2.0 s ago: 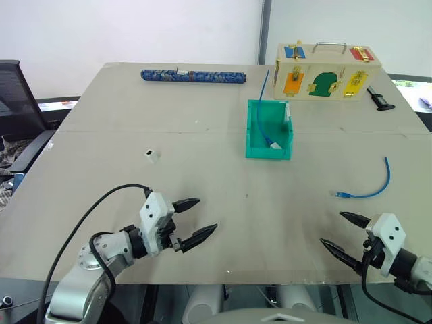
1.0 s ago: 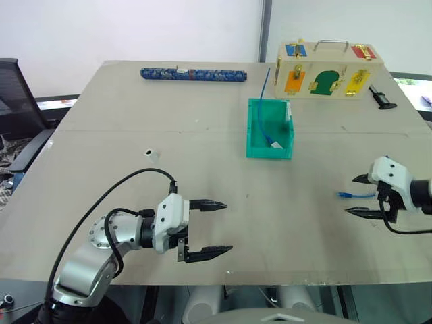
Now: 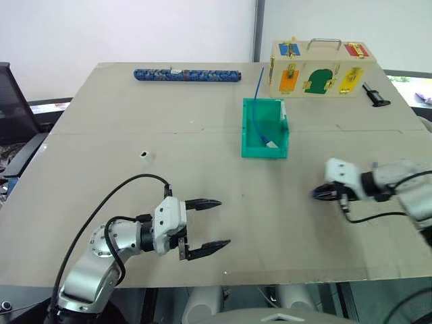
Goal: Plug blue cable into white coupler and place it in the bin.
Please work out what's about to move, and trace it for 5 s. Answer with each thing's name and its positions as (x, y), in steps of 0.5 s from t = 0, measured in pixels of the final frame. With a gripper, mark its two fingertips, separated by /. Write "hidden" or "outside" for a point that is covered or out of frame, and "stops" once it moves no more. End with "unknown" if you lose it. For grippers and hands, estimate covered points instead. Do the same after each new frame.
blue network cable: (354, 189) (292, 183) (279, 182) (279, 182) (286, 190) (310, 157) (311, 155) (315, 153) (317, 149) (317, 144) (311, 144)
left gripper: (222, 203)/(231, 240) (206, 194)/(217, 224) (225, 181)/(234, 209) (244, 181)/(247, 202) (250, 198)/(251, 202) (267, 168)/(268, 174) (266, 167)/(268, 174) (265, 168)/(267, 176) (212, 159)/(222, 169) (146, 151)/(164, 159) (131, 152)/(150, 159)
right gripper: (313, 192)/(313, 196) (262, 177)/(262, 196) (295, 186)/(285, 216) (323, 193)/(304, 226) (323, 197)/(300, 220) (287, 178)/(273, 182) (271, 168)/(268, 171) (273, 166)/(269, 168) (275, 163)/(272, 165) (277, 159)/(273, 161) (272, 159)/(269, 161)

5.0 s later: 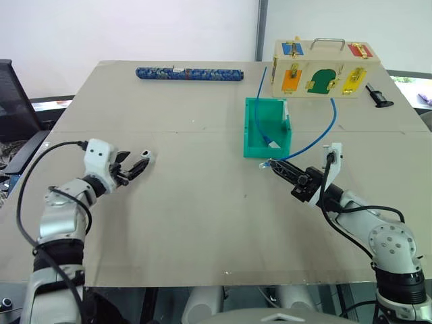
blue network cable: (311, 144) (314, 143) (323, 142) (291, 123) (258, 128) (249, 132) (238, 136) (233, 142) (224, 150) (219, 153) (223, 151)
white coupler: (152, 156) (149, 156) (187, 166) (239, 184) (247, 188) (248, 188) (248, 189) (248, 190) (246, 192) (244, 194) (242, 196)
left gripper: (131, 152)/(150, 159) (143, 153)/(161, 159) (189, 167)/(195, 171) (242, 184)/(246, 191) (248, 187)/(252, 195) (249, 187)/(253, 195) (249, 188)/(253, 195) (249, 189)/(253, 196) (247, 191)/(251, 198) (246, 193)/(250, 200) (244, 195)/(248, 202)
right gripper: (272, 159)/(269, 161) (274, 159)/(271, 162) (280, 165)/(276, 168) (262, 167)/(260, 173) (251, 173)/(249, 179) (249, 176)/(248, 182) (248, 178)/(247, 184) (246, 180)/(246, 186) (244, 182)/(244, 188) (241, 184)/(241, 191) (240, 186)/(240, 193)

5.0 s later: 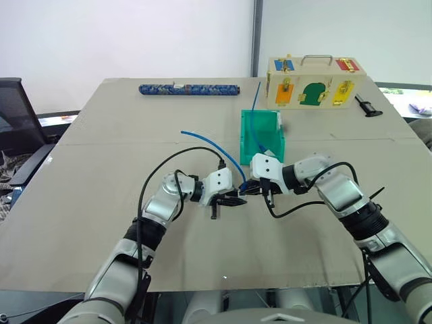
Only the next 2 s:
blue network cable: (223, 151) (223, 153) (213, 113) (235, 112) (248, 112)
white coupler: (242, 196) (247, 199) (247, 163) (266, 148) (278, 139)
left gripper: (244, 195)/(248, 202) (250, 197)/(254, 205) (251, 165)/(255, 170) (274, 133)/(277, 137) (284, 113)/(288, 117)
right gripper: (240, 186)/(240, 193) (248, 176)/(246, 200) (302, 151)/(279, 182) (331, 165)/(300, 189) (348, 172)/(312, 192)

